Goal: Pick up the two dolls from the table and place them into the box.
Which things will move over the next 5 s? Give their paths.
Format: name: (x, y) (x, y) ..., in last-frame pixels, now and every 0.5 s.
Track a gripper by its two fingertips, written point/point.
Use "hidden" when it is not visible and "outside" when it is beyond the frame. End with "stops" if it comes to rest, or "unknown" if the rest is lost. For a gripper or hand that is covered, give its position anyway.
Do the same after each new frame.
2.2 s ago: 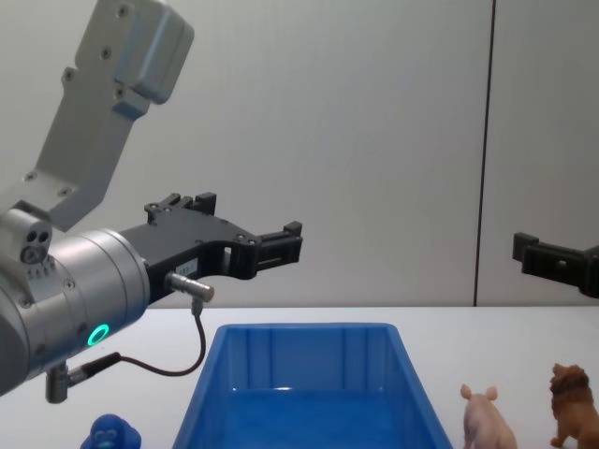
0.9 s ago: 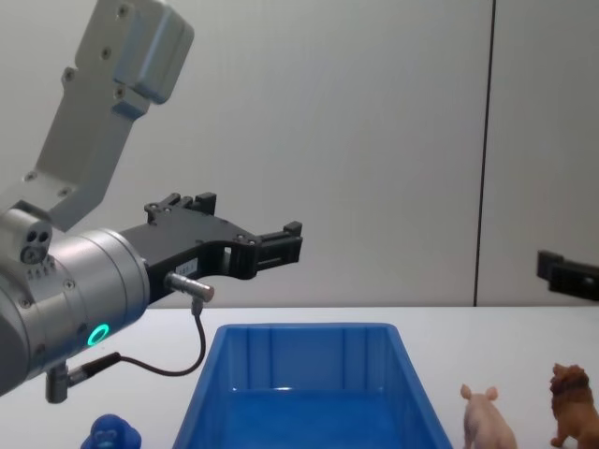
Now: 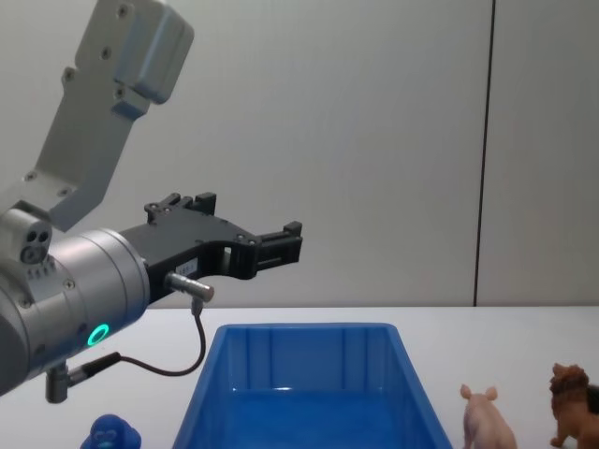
brown toy lion: (577, 412) (577, 412) (577, 412) (572, 381) (566, 350) (527, 289) (435, 270) (359, 335) (290, 419) stops
right gripper: (597, 421)/(590, 398) (573, 429)/(597, 409) (556, 444)/(597, 422) (557, 411)/(596, 393) (558, 377)/(592, 364) (519, 312)/(553, 302) (428, 294)/(459, 285) (393, 298)/(436, 285) (373, 305)/(433, 287) (437, 329)/(500, 311) (448, 379)/(514, 359)

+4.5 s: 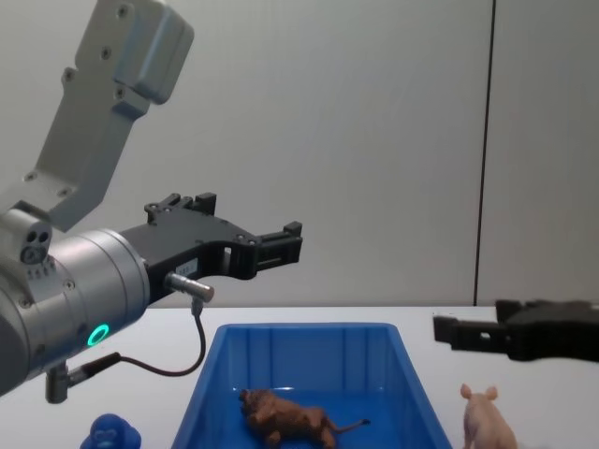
pink toy pig: (488, 424) (488, 424) (488, 424) (487, 423) (486, 405) (486, 361) (450, 272) (370, 332) (290, 391) (241, 427) (241, 427)
left gripper: (294, 240)/(208, 208) (294, 240)/(208, 208) (294, 240)/(208, 208) (294, 240)/(208, 208) (294, 240)/(208, 208) (294, 240)/(208, 208) (294, 240)/(208, 208) (294, 240)/(208, 208) (294, 240)/(208, 208) (289, 242)/(203, 209) (277, 247)/(190, 211)
right gripper: (437, 329)/(500, 311) (448, 379)/(514, 359) (460, 429)/(529, 407) (464, 442)/(517, 426) (470, 431)/(511, 419) (477, 384)/(515, 374) (441, 295)/(477, 285) (427, 285)/(472, 274) (413, 274)/(467, 262) (425, 271)/(485, 257) (477, 278)/(536, 260)

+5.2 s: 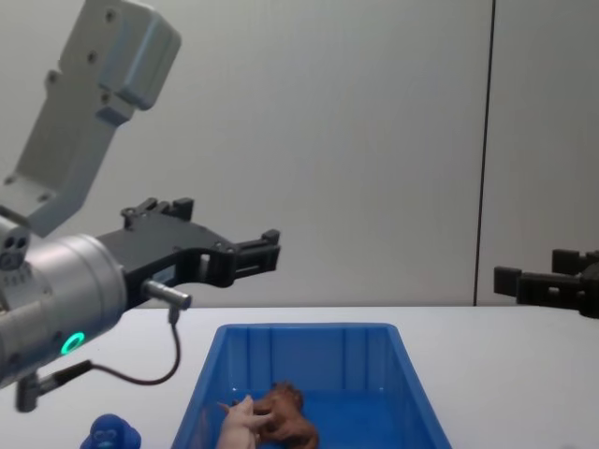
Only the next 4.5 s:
blue toy gorilla: (110, 437) (110, 437) (110, 437) (110, 437) (110, 437) (108, 419) (120, 345) (196, 277) (287, 384) hidden
left gripper: (272, 249)/(185, 212) (201, 299)/(111, 262) (152, 366)/(65, 327) (149, 407)/(67, 371) (146, 438)/(79, 410) (139, 426)/(88, 409) (148, 349)/(103, 337) (226, 283)/(182, 269) (318, 264)/(260, 240) (343, 252)/(263, 222)
right gripper: (498, 281)/(556, 261) (507, 281)/(564, 261) stops

